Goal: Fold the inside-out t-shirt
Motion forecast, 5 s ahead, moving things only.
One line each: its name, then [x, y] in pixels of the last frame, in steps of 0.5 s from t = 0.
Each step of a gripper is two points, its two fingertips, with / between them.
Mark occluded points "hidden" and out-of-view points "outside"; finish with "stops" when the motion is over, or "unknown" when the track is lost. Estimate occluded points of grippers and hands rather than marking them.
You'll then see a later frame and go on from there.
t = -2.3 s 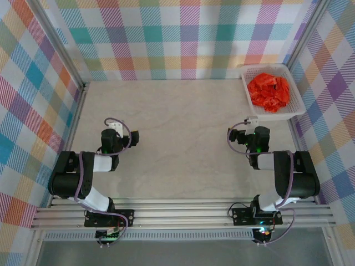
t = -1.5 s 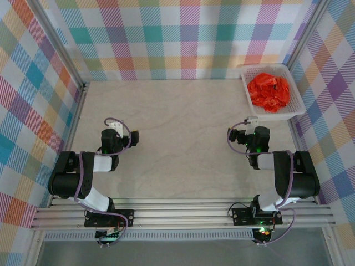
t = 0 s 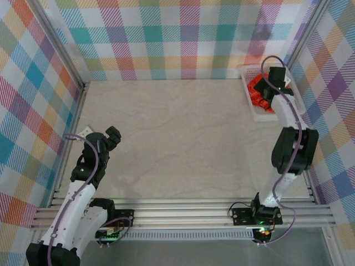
red t-shirt: [268, 92] [268, 92] [267, 92] [267, 90] [243, 88] [195, 110] [176, 138] [178, 137] [184, 133] [189, 125] [183, 137]
robot's left gripper: [95, 143]/[112, 130] [111, 142]/[125, 132] [113, 138]/[127, 128] [116, 136]/[130, 126] [121, 136]/[133, 127] [120, 135]/[133, 126] [130, 142]/[142, 134] [145, 147]/[156, 142] [137, 123]/[137, 123] [114, 106]/[114, 106] [134, 138]/[134, 138]
robot's right gripper: [262, 86]/[273, 96] [268, 92]/[277, 101] [268, 94]/[268, 94] [258, 65]/[258, 66] [264, 14]/[264, 14] [210, 53]/[214, 56] [199, 113]/[209, 118] [190, 145]/[195, 147] [207, 126]/[207, 126] [222, 107]/[222, 107] [203, 130]/[212, 131]

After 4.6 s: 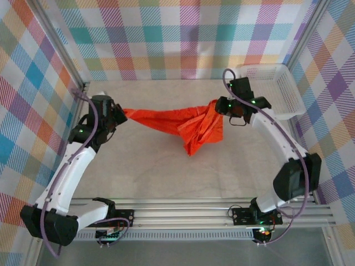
red t-shirt: [189, 124] [181, 140] [181, 140] [181, 139] [176, 121] [177, 131] [178, 135] [177, 134] [177, 144] [177, 148] [177, 147]
robot's left gripper: [118, 112]/[118, 112] [134, 137]/[134, 137] [134, 137]/[134, 136] [132, 133]/[132, 133] [101, 97]/[101, 97] [90, 98]/[91, 98] [107, 117]/[107, 117] [70, 85]/[71, 85] [90, 96]/[90, 96] [118, 121]/[118, 120] [120, 126]/[120, 126]
robot's right gripper: [219, 107]/[224, 108] [197, 135]/[206, 136] [191, 145]/[200, 146] [197, 149]/[197, 149] [231, 98]/[231, 98] [247, 90]/[247, 90] [237, 116]/[237, 116] [259, 90]/[259, 90] [244, 92]/[245, 92] [216, 114]/[228, 117] [182, 168]/[190, 168]

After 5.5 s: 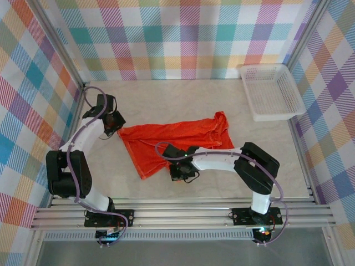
red t-shirt: [177, 146] [177, 126] [180, 108] [177, 111] [170, 133] [176, 145] [176, 147] [176, 146] [174, 135] [173, 128] [174, 129]
robot's left gripper: [119, 125]/[119, 125] [111, 97]/[111, 97] [102, 73]/[102, 73] [52, 79]/[52, 79] [77, 72]/[77, 72] [114, 97]/[120, 93] [120, 103]/[132, 96] [139, 131]/[150, 125] [135, 140]/[146, 134] [169, 146]/[180, 141] [160, 121]/[171, 116]
robot's right gripper: [177, 176]/[179, 176] [209, 103]/[209, 103] [240, 61]/[240, 61] [279, 65]/[279, 65] [253, 48]/[253, 48] [207, 66]/[216, 66] [203, 93]/[217, 95] [200, 146]/[213, 151] [194, 113]/[207, 118] [190, 103]/[204, 108] [199, 123]/[214, 128]

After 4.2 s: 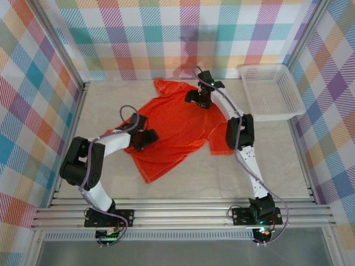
robot's left gripper: [145, 146]/[156, 139] [169, 123]/[181, 119] [153, 130]/[164, 126] [151, 149]/[161, 143] [146, 104]/[157, 98] [144, 105]/[153, 100] [142, 109]/[152, 103] [148, 153]/[159, 148] [135, 138]/[146, 134] [139, 138]/[151, 135] [136, 156]/[146, 153]
robot's right gripper: [188, 101]/[200, 106] [195, 104]/[210, 108] [200, 127]/[214, 132] [189, 107]/[202, 110] [192, 101]/[206, 104] [205, 97]/[218, 103] [206, 100]/[219, 106] [188, 152]/[203, 154] [204, 147]/[219, 152] [203, 160]/[207, 160] [176, 160]/[186, 158]

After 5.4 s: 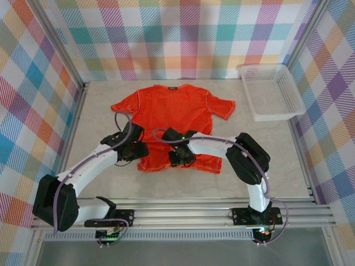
red t-shirt: [175, 125] [175, 125] [175, 125] [175, 125] [175, 124] [176, 123] [177, 120] [178, 114] [177, 113] [174, 117] [175, 125]
robot's left gripper: [134, 154]/[144, 151] [149, 153]/[157, 152] [159, 154]/[170, 158] [167, 149]/[177, 155] [173, 138]/[173, 138] [178, 125]/[178, 125] [178, 124]/[178, 124] [178, 110]/[178, 110] [176, 107]/[176, 107] [157, 102]/[157, 102] [141, 112]/[141, 112]
robot's right gripper: [175, 163]/[181, 162] [177, 156]/[177, 156] [176, 148]/[177, 148] [177, 145]/[177, 145] [187, 139]/[188, 139] [195, 138]/[201, 139] [180, 150]/[180, 150] [162, 109]/[172, 114] [159, 112]/[173, 119] [171, 120]/[171, 120] [184, 114]/[185, 114]

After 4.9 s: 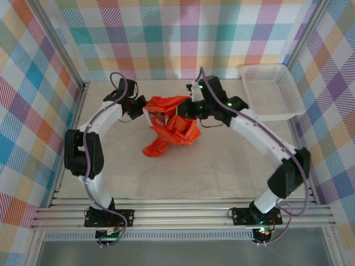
red t-shirt: [171, 122] [190, 135] [197, 143] [197, 144] [192, 141] [186, 138] [182, 136] [182, 135] [182, 132] [175, 125] [178, 127]
robot's left gripper: [146, 109]/[146, 109] [135, 118]/[135, 118] [154, 117]/[167, 113] [178, 134]/[191, 134] [187, 127]/[187, 127] [167, 100]/[168, 100] [174, 110]/[174, 110] [172, 108]/[172, 107] [171, 108]/[171, 108] [161, 101]/[161, 101] [166, 102]/[166, 102]
robot's right gripper: [178, 111]/[178, 112] [216, 115]/[216, 115] [208, 133]/[208, 133] [207, 129]/[207, 129] [210, 127]/[211, 127] [218, 123]/[222, 124] [182, 133]/[185, 133] [172, 130]/[178, 131] [172, 126]/[182, 126] [177, 120]/[177, 120] [193, 103]/[193, 103]

